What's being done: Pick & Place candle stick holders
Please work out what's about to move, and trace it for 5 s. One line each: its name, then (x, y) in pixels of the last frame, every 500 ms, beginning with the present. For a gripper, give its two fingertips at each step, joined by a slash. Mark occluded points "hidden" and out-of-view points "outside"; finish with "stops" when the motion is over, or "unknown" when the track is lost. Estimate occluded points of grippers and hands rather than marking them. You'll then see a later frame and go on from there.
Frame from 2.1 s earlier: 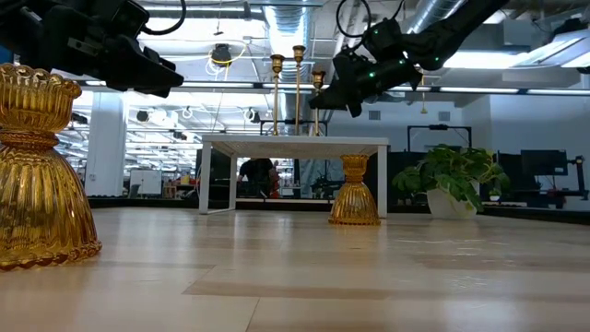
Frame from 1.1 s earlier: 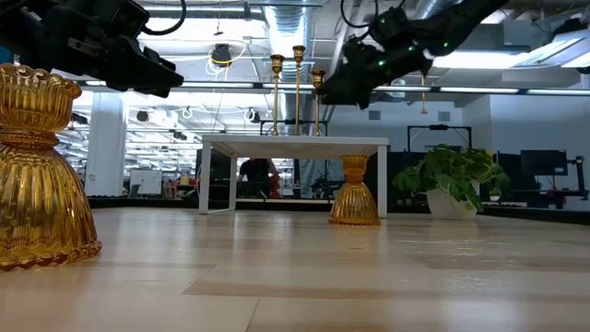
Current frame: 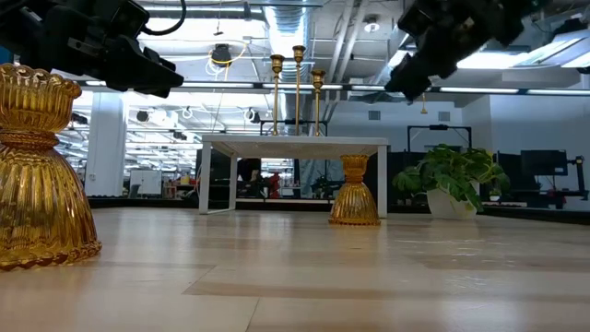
amber ribbed glass candle holder: (354, 193) (354, 193) (354, 193) (354, 193) (354, 193) (354, 193) (354, 193) (354, 189) (353, 171) (352, 149) (352, 126)
robot's right gripper: (393, 82)/(387, 88) (400, 112)/(396, 117) (402, 154)/(399, 157) (386, 171)/(384, 174) (366, 177)/(361, 184) (347, 176)/(342, 188) (346, 174)/(342, 187) (345, 176)/(342, 185) (344, 167)/(342, 173) (350, 82)/(348, 90) (346, 69)/(348, 74)

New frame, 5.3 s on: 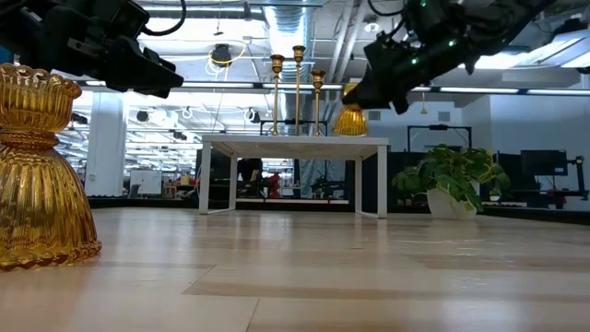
robot's left gripper: (176, 73)/(175, 73) (176, 73)/(175, 73) (176, 73)/(175, 73) (176, 73)/(175, 73) (176, 73)/(175, 73) (176, 73)/(175, 73) (176, 72)/(176, 72) (108, 22)/(108, 22) (38, 44)/(38, 44) (14, 72)/(14, 72) outside
robot's right gripper: (343, 101)/(347, 106) (341, 113)/(346, 117) (341, 114)/(347, 118) (342, 96)/(351, 104) (382, 79)/(387, 91) (405, 62)/(404, 79) (410, 33)/(410, 35) (382, 49)/(382, 49) (373, 54)/(373, 55) stops

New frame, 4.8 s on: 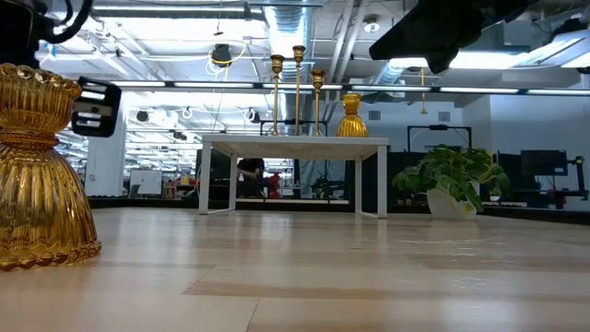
amber ribbed glass candle holder: (33, 173) (33, 173) (33, 173) (23, 173) (13, 173) (9, 173) (7, 173) (17, 167) (48, 166) (102, 129) (165, 89)
robot's left gripper: outside outside outside (29, 99)/outside (36, 80)/outside (44, 98)/outside (24, 85)/outside (18, 64)/outside (76, 71)/outside (121, 83)/(62, 58) (199, 31)/(177, 11)

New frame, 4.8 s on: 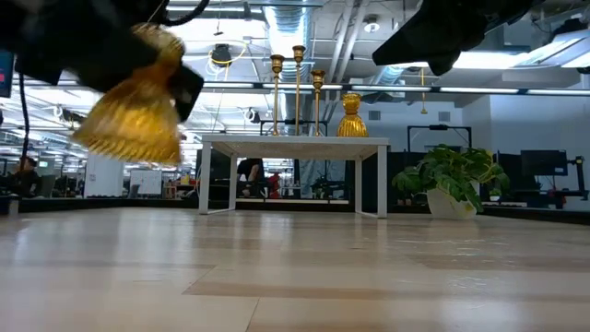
amber ribbed glass candle holder: (137, 101) (207, 71) (237, 80) (242, 107) (244, 115) stops
robot's left gripper: (167, 50)/(130, 26) (225, 29)/(217, 15) (246, 67)/(248, 60) (250, 99)/(255, 94) (251, 110)/(257, 106) (253, 115)/(259, 111) (254, 115)/(261, 110) (254, 113)/(262, 107) (253, 104)/(263, 96) (249, 49)/(253, 34) (246, 27)/(246, 27)
robot's right gripper: (376, 59)/(376, 60) (380, 69)/(380, 69) (380, 69)/(380, 69) (381, 69)/(381, 69) (382, 73)/(382, 73) (383, 74)/(383, 74) (383, 74)/(383, 74) (383, 74)/(383, 74) (383, 74)/(383, 74) (383, 75)/(383, 75) (391, 63)/(391, 63)

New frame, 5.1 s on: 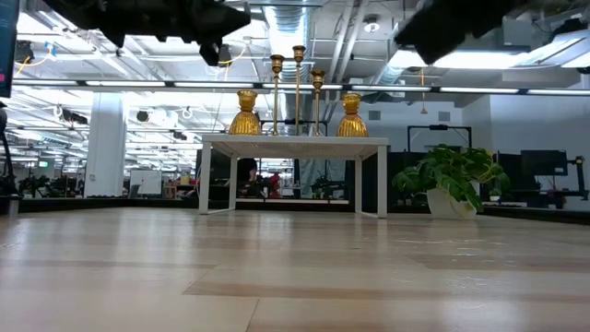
robot's left gripper: (244, 20)/(244, 20) (237, 48)/(237, 48) (233, 47)/(233, 47) (246, 62)/(245, 62) (258, 59)/(258, 58) (258, 56)/(258, 56) (258, 56)/(258, 56) (258, 55)/(258, 55) (201, 69)/(201, 69) (173, 55)/(173, 55) (172, 68)/(172, 68)
robot's right gripper: (396, 46)/(396, 46) (434, 4)/(434, 4) outside outside outside (486, 43)/(486, 43) (479, 68)/(479, 68) stops

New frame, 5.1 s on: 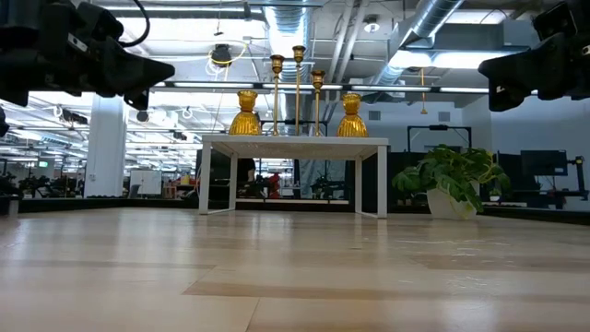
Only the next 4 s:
robot's left gripper: (172, 70)/(172, 70) (173, 74)/(173, 74) (153, 12)/(153, 12) (152, 7)/(152, 7) (156, 70)/(155, 70) (149, 98)/(149, 98) stops

